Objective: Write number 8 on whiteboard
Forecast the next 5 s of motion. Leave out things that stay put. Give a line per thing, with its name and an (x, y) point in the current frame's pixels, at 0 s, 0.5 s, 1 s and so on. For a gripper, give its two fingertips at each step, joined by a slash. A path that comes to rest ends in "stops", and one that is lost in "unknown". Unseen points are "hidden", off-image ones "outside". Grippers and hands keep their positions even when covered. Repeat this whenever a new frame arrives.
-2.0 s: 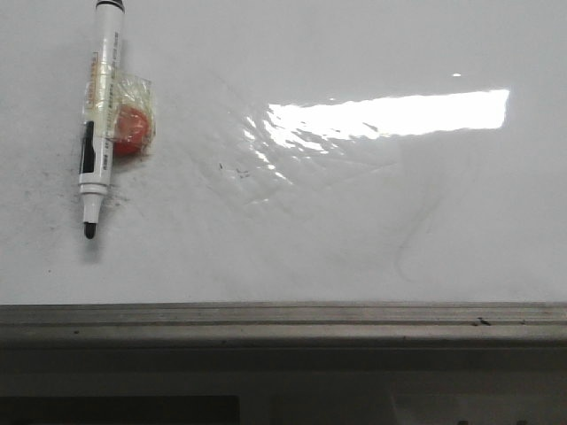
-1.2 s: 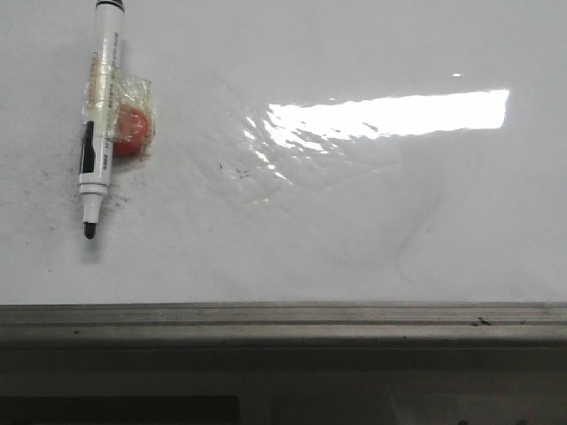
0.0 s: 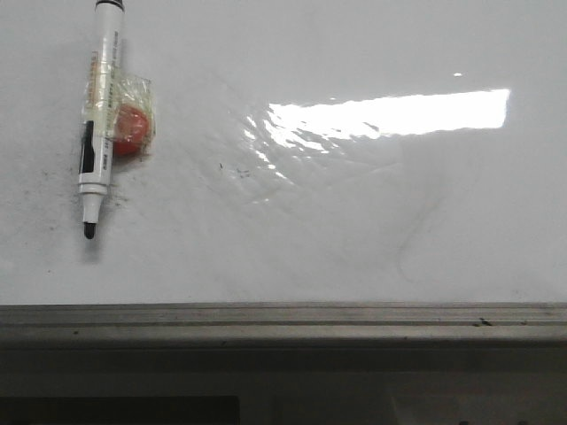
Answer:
white marker with taped red magnet: (104, 118) (104, 118) (104, 118) (104, 118) (104, 118) (111, 115) (162, 93) (257, 56) (280, 62) (277, 31) (275, 0)
left gripper: outside outside outside outside (91, 123)/(74, 124) (128, 183)/(108, 176) (155, 180)/(137, 164) (212, 153)/(198, 115) (222, 168)/(211, 124) outside outside

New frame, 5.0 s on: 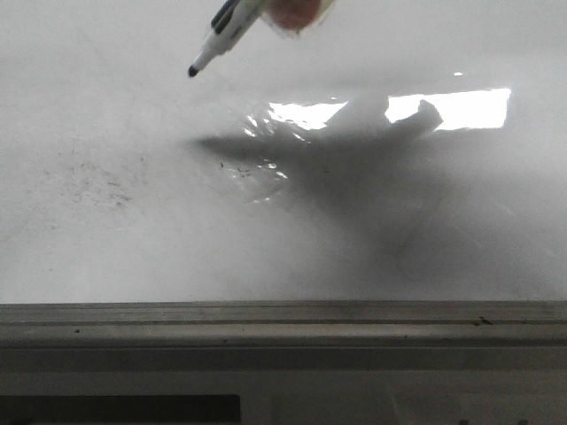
white marker with taped red magnet: (275, 0) (285, 2) (307, 53) (285, 15) (251, 45) (213, 90) (204, 114) (156, 106) (89, 134) (97, 131) (105, 124)
left gripper: outside outside outside outside (114, 127)/(81, 73) (172, 195)/(133, 139) (199, 209)/(160, 164) (168, 165)/(130, 149) (111, 185)/(69, 191) (122, 167)/(74, 182) (105, 104)/(53, 144)
right gripper: outside outside (321, 18)/(354, 28) outside (242, 37)/(285, 42) (213, 45)/(264, 53) (201, 61)/(258, 69) (171, 85)/(295, 94) (185, 99)/(307, 104) (203, 97)/(303, 102) (243, 69)/(275, 78)

